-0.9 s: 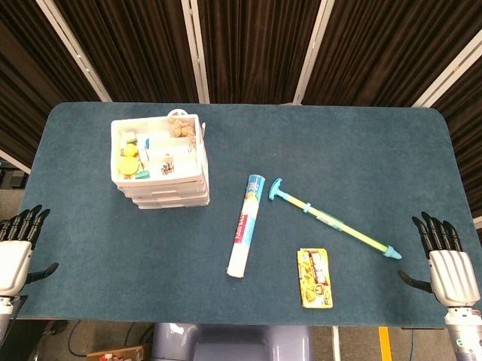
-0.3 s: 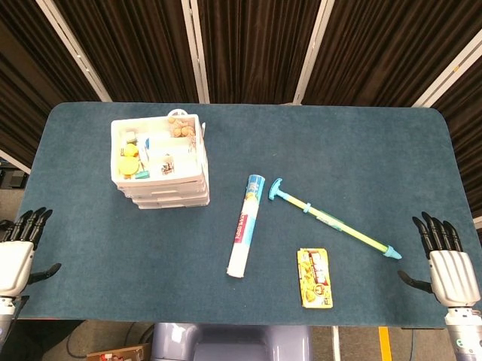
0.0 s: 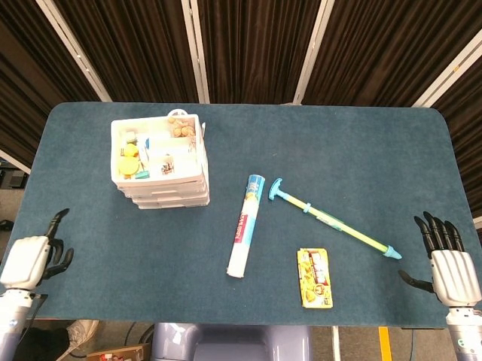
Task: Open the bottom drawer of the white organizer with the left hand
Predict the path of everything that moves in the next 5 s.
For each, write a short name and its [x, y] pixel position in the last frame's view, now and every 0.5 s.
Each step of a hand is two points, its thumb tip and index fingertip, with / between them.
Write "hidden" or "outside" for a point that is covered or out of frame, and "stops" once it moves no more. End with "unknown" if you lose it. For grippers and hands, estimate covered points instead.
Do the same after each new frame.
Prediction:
clear plastic bottom drawer: [172, 190] [172, 190] [172, 190] [172, 190] [172, 190] [173, 191] [174, 193] [174, 196] [174, 196] [174, 196] [175, 201]
left robot hand: [72, 249]/[69, 209] [124, 244]/[121, 212] [167, 239]/[163, 212] [177, 231]/[174, 208] [185, 227]/[180, 205] [190, 225]/[186, 206] [191, 232]/[190, 213] [186, 243]/[190, 224] [170, 233]/[174, 210] [160, 227]/[163, 208] [157, 231]/[160, 214]

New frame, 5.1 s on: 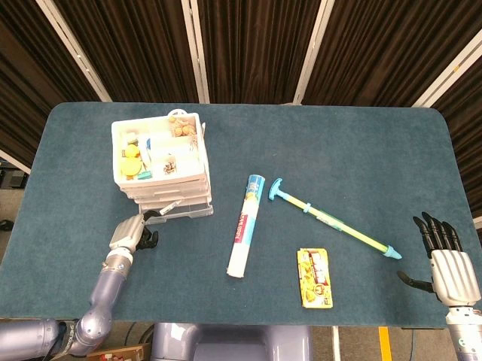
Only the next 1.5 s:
clear plastic bottom drawer: [175, 202] [176, 217] stops
white marker with blue cap: [180, 201] [185, 220] stops
left robot hand: [157, 232]/[160, 215] [156, 252]/[163, 236] [154, 272]/[155, 228] [125, 267]/[130, 214]

